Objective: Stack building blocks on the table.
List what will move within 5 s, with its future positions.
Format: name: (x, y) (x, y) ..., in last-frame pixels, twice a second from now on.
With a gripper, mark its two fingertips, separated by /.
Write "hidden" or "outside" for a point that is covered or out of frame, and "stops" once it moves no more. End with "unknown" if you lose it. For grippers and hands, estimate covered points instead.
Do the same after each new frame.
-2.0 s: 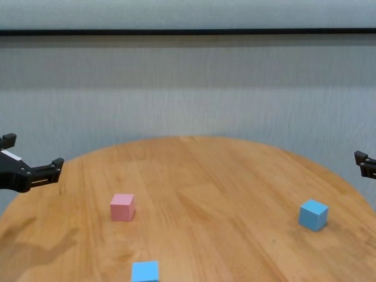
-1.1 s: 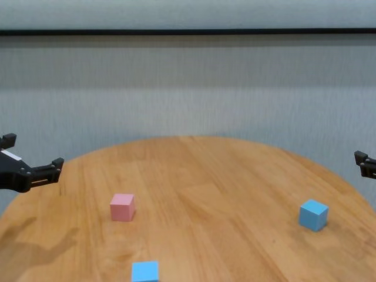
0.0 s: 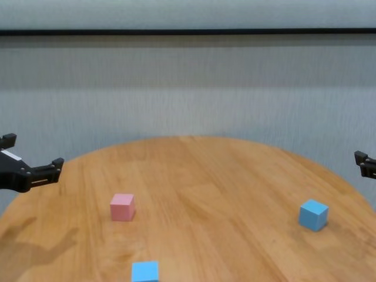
left gripper: (15, 139)/(62, 162) (27, 130)/(75, 156) (71, 119)/(117, 151) (131, 125)/(175, 164) (139, 152)/(179, 190) (130, 192)/(164, 235) (143, 220)/(176, 265) (150, 238)/(180, 281) (148, 241)/(176, 281) (146, 244)/(172, 281) (145, 248)/(172, 281)

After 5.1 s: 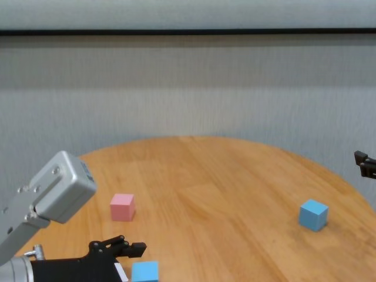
blue cube: (145, 278) (146, 278) (151, 278) (152, 254) (179, 201) (207, 188) (215, 187) (215, 192) (211, 197) (202, 201) (199, 205)
left gripper: (145, 249)/(172, 281) (153, 256)/(170, 281) (156, 263)/(169, 280) (157, 240)/(171, 261) (182, 189)/(198, 206) (209, 176)/(225, 191) (217, 177)/(232, 190) (216, 182)/(232, 195) (211, 188)/(227, 200) (203, 192)/(218, 204) (199, 195)/(213, 207)

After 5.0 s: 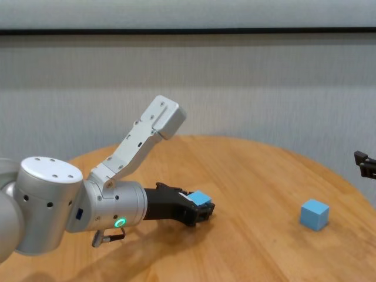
left gripper: (199, 195)/(213, 207) (176, 181)/(198, 197) (150, 165)/(181, 186) (126, 155)/(163, 179) (111, 162)/(148, 188) (108, 157)/(146, 182) stops
right gripper: (356, 156)/(375, 136) (356, 156)/(375, 136) (356, 156)/(375, 136) (356, 156)/(375, 136) (356, 156)/(375, 136) (348, 157)/(374, 138) (320, 162)/(365, 145) (320, 175)/(361, 162) (313, 186)/(352, 172) (310, 193)/(348, 179) (308, 200)/(345, 185)

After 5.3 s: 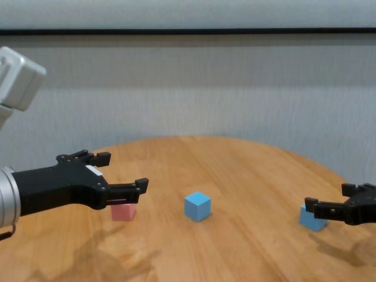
blue cube: (314, 215) (314, 215) (314, 215) (314, 215) (314, 215) (314, 215) (314, 215) (314, 215) (314, 215) (313, 213) (307, 199)
right gripper: (307, 204)/(343, 189) (305, 208)/(342, 195) (304, 210)/(341, 199) (300, 211)/(335, 200) (298, 213)/(333, 201) (295, 213)/(331, 201) (294, 213)/(329, 201) (293, 214)/(327, 201) (298, 212)/(324, 202) (301, 210)/(319, 202) (295, 195)/(313, 188)

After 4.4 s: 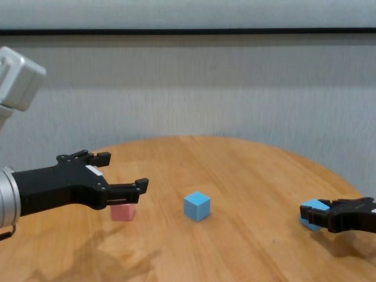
blue cube: (314, 214) (310, 205) (295, 174) (256, 154) (239, 161) (222, 168) (208, 174) (206, 179) (204, 185) (203, 187) (202, 188)
right gripper: (301, 211)/(320, 204) (298, 202)/(316, 194) (283, 171)/(301, 164) (243, 151)/(261, 144) (226, 158)/(244, 151) (210, 166)/(227, 157) (196, 173)/(212, 164) (194, 178)/(210, 169) (192, 183)/(208, 174) (191, 186)/(207, 176) (190, 187)/(206, 177)

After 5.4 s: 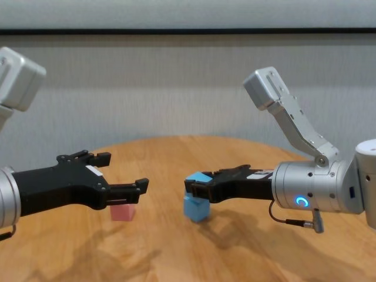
left gripper: (110, 158)/(147, 183) (110, 158)/(147, 183) (110, 158)/(147, 183) (110, 158)/(147, 183) (110, 158)/(147, 183) (110, 158)/(147, 183) (110, 158)/(147, 183) (110, 158)/(147, 183) (107, 159)/(144, 183) (103, 160)/(141, 183) (99, 162)/(137, 183)
right gripper: (186, 185)/(203, 176) (185, 184)/(202, 176) (186, 185)/(202, 177) (186, 187)/(203, 178) (186, 188)/(203, 179) (184, 188)/(205, 178) (185, 178)/(216, 163) (217, 148)/(253, 133) (239, 147)/(276, 131) (256, 154)/(293, 138) (273, 160)/(311, 144)

